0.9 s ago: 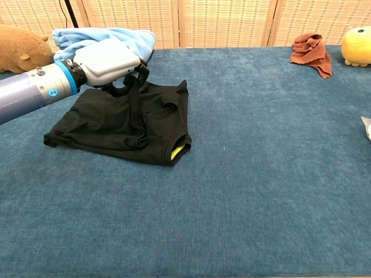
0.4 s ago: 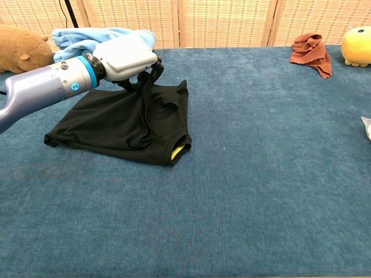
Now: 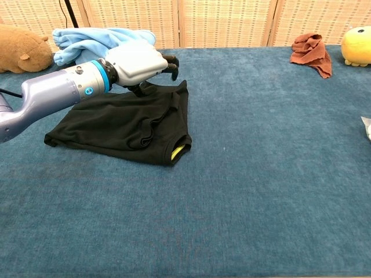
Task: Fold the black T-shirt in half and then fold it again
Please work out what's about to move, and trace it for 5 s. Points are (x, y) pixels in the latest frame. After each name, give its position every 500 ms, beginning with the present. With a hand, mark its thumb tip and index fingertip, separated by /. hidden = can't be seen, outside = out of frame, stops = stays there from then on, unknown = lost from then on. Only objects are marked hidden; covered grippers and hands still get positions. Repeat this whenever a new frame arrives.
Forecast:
black T-shirt: (129, 123) (129, 123) (129, 123) (129, 123) (129, 123) (129, 123) (130, 123) (131, 123) (126, 123) (90, 128) (50, 140)
left robot hand: (145, 95)/(174, 79) (144, 93)/(187, 47) (85, 118)/(124, 69) (59, 139)/(102, 91) (52, 145)/(96, 100) (57, 142)/(98, 102) (62, 135)/(78, 112) (64, 127)/(60, 116) (57, 126)/(50, 115) (17, 129)/(9, 116) outside

